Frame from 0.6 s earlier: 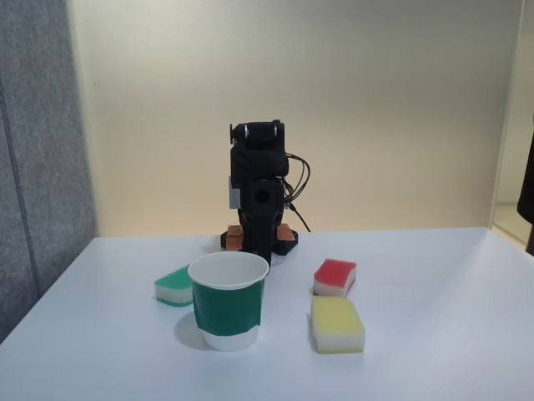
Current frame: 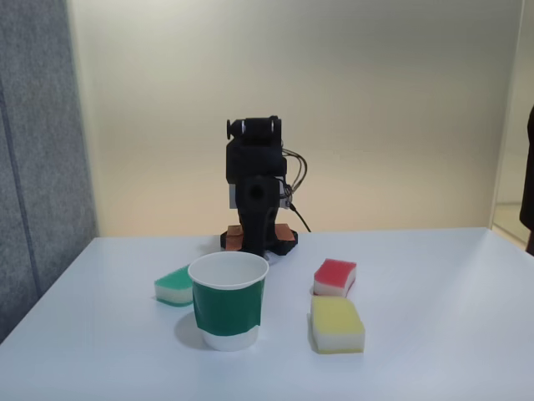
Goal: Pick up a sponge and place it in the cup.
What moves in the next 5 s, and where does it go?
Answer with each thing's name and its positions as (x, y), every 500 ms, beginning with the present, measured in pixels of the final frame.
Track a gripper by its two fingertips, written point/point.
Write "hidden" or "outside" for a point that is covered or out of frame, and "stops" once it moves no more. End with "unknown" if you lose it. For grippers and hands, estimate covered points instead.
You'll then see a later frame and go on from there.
red and white sponge: (335, 278) (335, 278) (335, 278) (335, 278) (335, 278) (335, 278) (332, 278) (329, 277) (337, 271) (313, 217) (264, 180)
black robot gripper: (253, 262)/(254, 267) (281, 253)/(283, 256) (309, 243)/(312, 245) (324, 245)/(335, 247) (315, 255)/(345, 257) (308, 264)/(362, 272) (308, 269)/(358, 279) (309, 274)/(349, 285) (327, 263)/(346, 267) (308, 220)/(323, 225) (267, 186)/(275, 190)

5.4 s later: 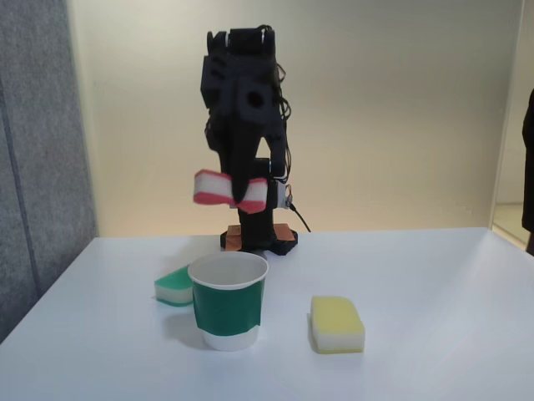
red and white sponge: (230, 190) (228, 229) (227, 265) stops
black robot gripper: (235, 196)/(239, 202) (231, 220)/(239, 224) (234, 216)/(251, 215) (271, 155)/(274, 157) (280, 133)/(283, 134) (275, 170)/(278, 172) (270, 208)/(273, 210) (270, 234)/(272, 237) (264, 249)/(266, 252) (257, 261)/(258, 265) (254, 265)/(255, 269)

